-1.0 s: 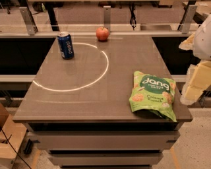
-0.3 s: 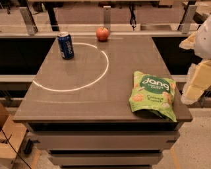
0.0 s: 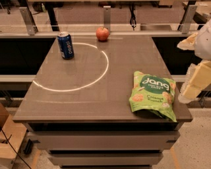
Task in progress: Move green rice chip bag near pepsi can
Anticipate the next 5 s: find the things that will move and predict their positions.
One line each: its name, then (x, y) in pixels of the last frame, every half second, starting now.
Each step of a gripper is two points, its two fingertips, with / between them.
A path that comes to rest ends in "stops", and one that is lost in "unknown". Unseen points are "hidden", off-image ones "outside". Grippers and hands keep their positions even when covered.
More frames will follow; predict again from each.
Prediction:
green rice chip bag: (153, 95) (153, 95) (153, 95) (153, 95) (153, 95) (150, 91) (143, 82) (137, 75) (136, 75) (120, 72) (107, 68)
robot gripper: (177, 46)/(181, 100) (167, 58)/(169, 105) (161, 71)/(161, 114) (160, 76)/(157, 115) (158, 82)/(154, 116) (154, 84)/(153, 103) (146, 74)/(147, 84) (139, 65)/(141, 72) (137, 64)/(139, 71) (122, 63)/(124, 69) (109, 59)/(111, 64)

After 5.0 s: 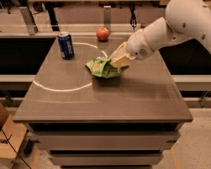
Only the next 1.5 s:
green rice chip bag: (107, 68) (100, 62) (97, 59) (96, 59)
robot gripper: (109, 59)/(111, 64) (101, 54)/(103, 59) (98, 51)/(100, 55) (99, 47)/(99, 57)

